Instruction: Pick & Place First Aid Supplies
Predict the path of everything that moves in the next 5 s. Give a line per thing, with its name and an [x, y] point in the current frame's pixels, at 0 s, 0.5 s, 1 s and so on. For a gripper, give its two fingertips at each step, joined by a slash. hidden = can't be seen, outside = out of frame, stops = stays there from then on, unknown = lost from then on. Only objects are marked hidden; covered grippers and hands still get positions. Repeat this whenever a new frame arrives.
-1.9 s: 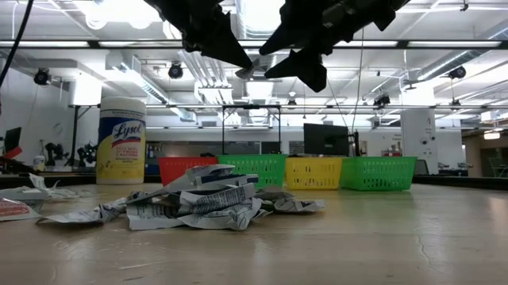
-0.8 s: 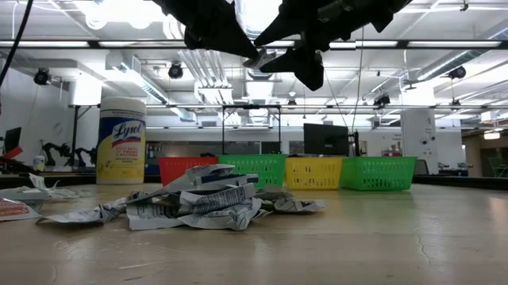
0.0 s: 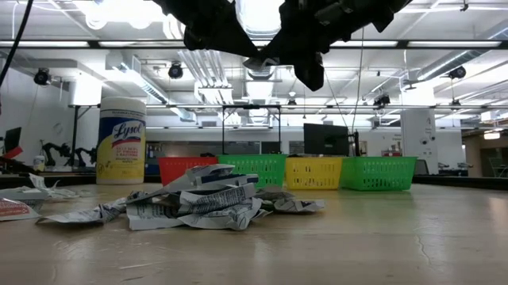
small white first aid packet: [260, 63] [264, 66] [279, 95] [293, 116] [306, 137] hidden hidden hidden hidden hidden hidden
robot's left gripper: [250, 49]/[250, 49] [251, 48]/[251, 48] [240, 60]/[245, 57] [215, 100]/[219, 98] [209, 107]/[214, 105] [193, 95]/[197, 92] [177, 86]/[180, 80] [164, 89]/[166, 83] [164, 89]/[166, 83] [163, 89]/[166, 83] [158, 100]/[160, 93]
robot's right gripper: [258, 58]/[258, 61] [263, 66]/[263, 66] [280, 96]/[280, 96] [293, 117]/[293, 117] [305, 138]/[305, 138] [297, 162]/[297, 162] [297, 175]/[297, 175] [299, 173]/[299, 173] [305, 164]/[307, 163] [303, 123]/[304, 124] [302, 84]/[301, 87]

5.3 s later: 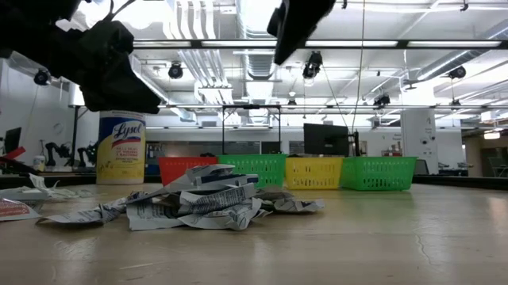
small white first aid packet: [274, 196] [274, 196] [274, 196] [275, 195] [275, 193] [277, 194] [279, 195] [283, 195] [302, 192] [313, 177] [308, 136]
robot's left gripper: [155, 101]/[157, 94] [149, 96]/[149, 88] [141, 71]/[138, 61] [132, 61]/[127, 49] stops
robot's right gripper: [280, 58]/[277, 63] [280, 69]/[276, 78] [279, 136]/[274, 144] [269, 169]/[268, 170] [279, 199]/[277, 197] [289, 218]/[286, 215] [288, 209]/[287, 208] [291, 209]/[290, 207] [307, 192]/[306, 191] [309, 178]/[308, 178] [316, 135]/[316, 136]

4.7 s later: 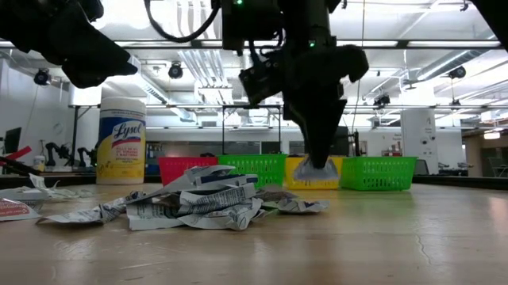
small white first aid packet: [316, 170] [302, 113] [297, 89] [297, 94] [297, 114] [303, 138] hidden hidden hidden hidden hidden
robot's right gripper: [320, 168]/[319, 168] [307, 110]/[307, 110] [304, 81]/[304, 82] [300, 88]/[300, 88] [300, 115]/[300, 115] [304, 141]/[304, 140] [302, 152]/[303, 152] [302, 165]/[303, 165] [304, 171]/[304, 171] [303, 171]/[304, 170] [299, 158]/[301, 157]

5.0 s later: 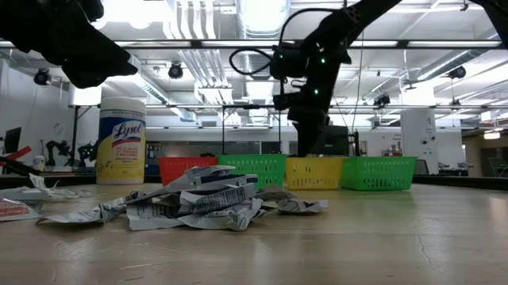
robot's right gripper: [299, 158]/[301, 157] [285, 132]/[287, 133] [276, 119]/[276, 121] [283, 108]/[282, 110] [299, 92]/[296, 96] [302, 76]/[299, 85] [312, 92]/[313, 108] [320, 119]/[320, 133] [315, 123]/[316, 137] [317, 140]/[319, 153] [311, 138]/[315, 152]

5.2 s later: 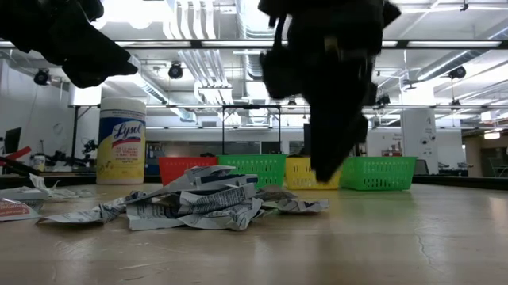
crumpled printed first aid packet: [303, 206] [303, 206] [302, 206] [305, 204] [316, 203] [327, 202] [334, 200] [337, 199] [335, 199] stops
robot's right gripper: [317, 172]/[322, 183] [315, 185]/[321, 194] [302, 204]/[308, 209] [306, 210]/[309, 212] [310, 211]/[311, 212] [337, 214]/[336, 213] [344, 204]/[343, 202] [342, 202]/[341, 200] [335, 200]/[333, 198] [325, 197]/[323, 197] [319, 211]/[319, 209]

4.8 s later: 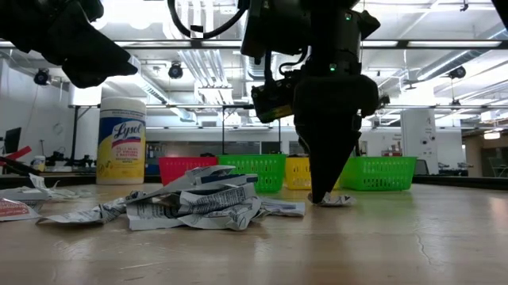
crumpled printed first aid packet: [331, 199] [331, 198] [329, 193] [320, 168] [301, 117] [274, 68] [278, 72] [294, 97] [304, 124] [303, 142] [304, 151]
robot's left gripper: [131, 61]/[126, 50] [131, 61]/[126, 50] [131, 61]/[126, 50] [131, 61]/[126, 50] [131, 61]/[126, 50] [131, 61]/[126, 50] [131, 61]/[126, 50] [131, 61]/[126, 50] [131, 61]/[125, 50] [124, 34]/[114, 22] [120, 33]/[111, 22]
robot's right gripper: [319, 209]/[318, 207] [319, 210]/[319, 209] [318, 203]/[318, 203] [309, 176]/[309, 176] [278, 100]/[278, 100] [257, 57]/[257, 57] [270, 72]/[270, 72] [287, 98]/[287, 98] [297, 127]/[297, 127] [297, 146]/[297, 146] [297, 154]/[297, 154]

